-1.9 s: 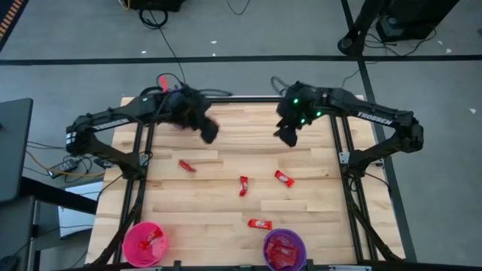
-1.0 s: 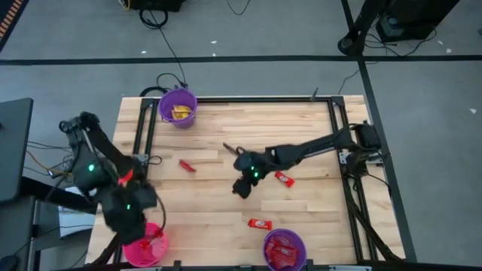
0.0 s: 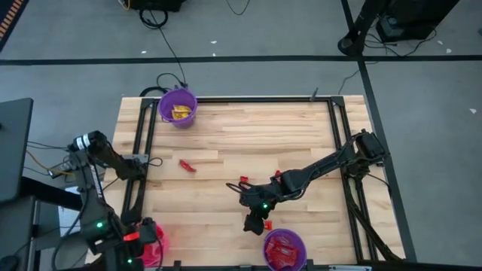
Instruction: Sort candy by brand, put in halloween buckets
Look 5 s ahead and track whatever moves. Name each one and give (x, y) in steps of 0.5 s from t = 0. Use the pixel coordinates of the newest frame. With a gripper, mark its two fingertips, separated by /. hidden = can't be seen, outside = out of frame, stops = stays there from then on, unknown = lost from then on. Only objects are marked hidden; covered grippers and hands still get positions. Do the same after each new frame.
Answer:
purple bucket of red candy: (285, 251) (285, 251) (288, 251) (299, 252) (301, 247) (301, 247) (301, 247) (330, 236) stops
robot's left gripper: (143, 244)/(143, 250) (149, 226)/(151, 237) (159, 218)/(160, 228) (165, 213)/(166, 223) (168, 209)/(169, 219) (172, 206)/(173, 215) (175, 209)/(177, 218) (176, 207)/(178, 216) (183, 200)/(184, 210) (197, 174)/(198, 183) (219, 166)/(220, 174)
robot's right gripper: (244, 231)/(247, 225) (251, 241)/(253, 235) (253, 248)/(254, 242) (280, 243)/(282, 236) (301, 203)/(306, 196) (249, 230)/(252, 225) (267, 253)/(270, 248) (309, 225)/(311, 218) (289, 189)/(292, 183) (285, 181)/(292, 171) (284, 181)/(289, 172)

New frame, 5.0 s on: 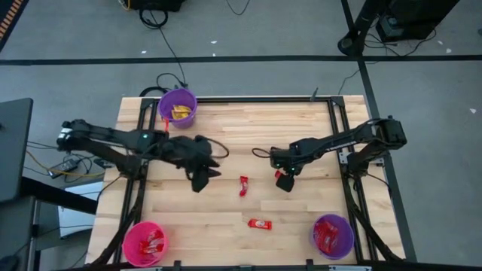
red wrapped candy bar: (284, 178) (270, 172) (256, 166) (246, 162) (240, 161) (230, 162) (196, 181) (156, 207) (143, 234) hidden hidden
robot's left gripper: (219, 166)/(220, 174) (235, 159)/(236, 163) (237, 157)/(239, 160) (237, 154)/(239, 158) (238, 153)/(239, 154) (226, 158)/(226, 158) (187, 174)/(187, 174) (156, 203)/(156, 203) (141, 230)/(141, 230) (144, 238)/(146, 244) (146, 230)/(150, 239)
robot's right gripper: (284, 181)/(289, 172) (285, 182)/(288, 176) (256, 172)/(257, 170) (243, 162)/(244, 159) (242, 161)/(243, 159) (247, 157)/(250, 152) (253, 171)/(256, 166) (239, 181)/(241, 176) (230, 185)/(231, 180) (225, 194)/(224, 188) (208, 198)/(206, 191)

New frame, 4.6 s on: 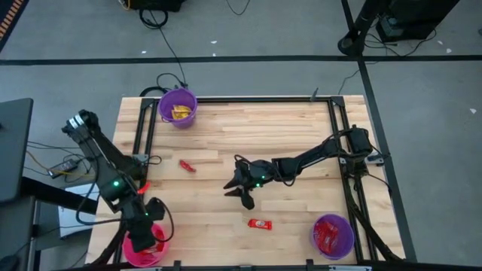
red wrapped candy bar: (188, 166) (188, 166) (188, 166) (188, 166) (185, 166) (188, 166) (190, 169) (189, 167) (190, 168) (179, 178) hidden
robot's left gripper: (143, 237)/(145, 245) (149, 229)/(154, 237) (172, 201)/(177, 208) (176, 195)/(181, 202) (183, 192)/(188, 198) (177, 172)/(184, 179) (174, 170)/(177, 181) (185, 160)/(187, 174) (184, 169)/(184, 172) (177, 174)/(177, 175) (150, 216)/(150, 216)
robot's right gripper: (225, 194)/(224, 188) (202, 197)/(201, 189) (197, 180)/(199, 170) (194, 174)/(194, 164) (189, 172)/(190, 165) (191, 169)/(191, 168) (197, 171)/(196, 170) (197, 170)/(196, 168) (196, 170)/(195, 168) (205, 175)/(203, 169) (228, 185)/(229, 180)

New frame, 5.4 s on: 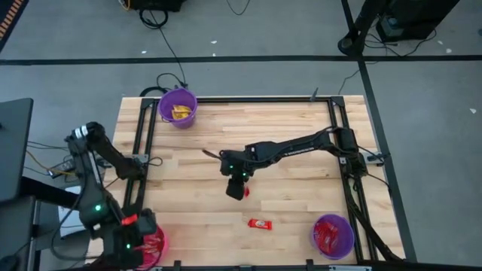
red wrapped candy bar: (242, 187) (242, 187) hidden (234, 193) (216, 195) (187, 188) (188, 189) (191, 190) (186, 193) (166, 205) hidden
robot's left gripper: (142, 243)/(142, 244) (140, 244)/(140, 246) (141, 229)/(142, 242) (161, 213)/(163, 222) (166, 184)/(167, 193) (175, 175)/(174, 185) (181, 179)/(179, 188) (184, 185)/(181, 192) (183, 189)/(183, 189) (155, 213)/(155, 213) (144, 240)/(144, 241)
robot's right gripper: (229, 189)/(231, 184) (239, 192)/(243, 185) (243, 194)/(249, 184) (241, 190)/(245, 185) (211, 198)/(212, 195) (186, 188)/(186, 186) (187, 187)/(187, 185) (189, 188)/(189, 186) (191, 190)/(191, 187) (222, 189)/(224, 179) (234, 211)/(236, 202)

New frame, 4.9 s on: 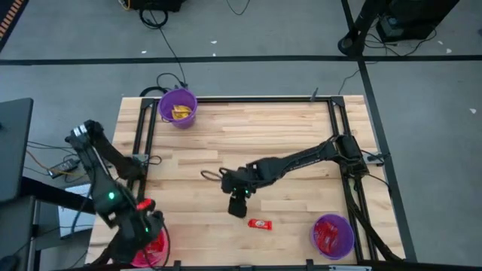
red wrapped candy bar: (260, 224) (260, 224) hidden hidden (246, 222) (226, 223) (201, 216) (198, 217) (194, 210) (172, 225) (151, 239)
robot's left gripper: (141, 239)/(141, 240) (148, 236)/(147, 244) (179, 221)/(177, 233) (203, 193)/(204, 206) (199, 184)/(201, 196) (193, 197)/(190, 210) (191, 210)/(185, 222) (191, 209)/(189, 215) (188, 210)/(188, 210) (163, 216)/(163, 216) (137, 241)/(137, 241)
robot's right gripper: (231, 206)/(233, 197) (250, 220)/(252, 209) (264, 229)/(264, 217) (266, 227)/(267, 215) (260, 217)/(261, 216) (230, 230)/(231, 229) (210, 219)/(210, 219) (205, 219)/(205, 218) (203, 213)/(203, 207) (217, 196)/(222, 183) (216, 190)/(222, 179)

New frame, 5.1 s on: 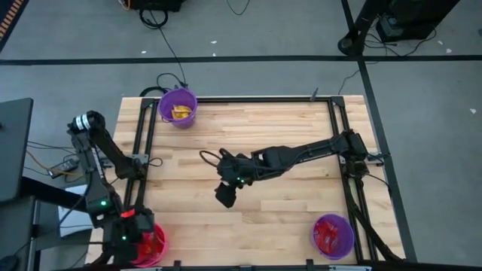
robot's left gripper: (142, 242)/(141, 243) (150, 222)/(149, 232) (168, 184)/(167, 193) (185, 152)/(185, 161) (192, 131)/(193, 139) (180, 124)/(182, 131) (181, 125)/(183, 133) (193, 128)/(193, 128) (181, 134)/(181, 134) (195, 150)/(195, 151) (196, 155)/(196, 155)
robot's right gripper: (216, 190)/(222, 179) (225, 182)/(231, 175) (226, 176)/(227, 173) (207, 161)/(207, 160) (223, 133)/(222, 133) (249, 115)/(249, 114) (269, 122)/(268, 122) (272, 137)/(271, 137) (286, 143)/(286, 143) (288, 149)/(288, 149) (293, 151)/(293, 151)

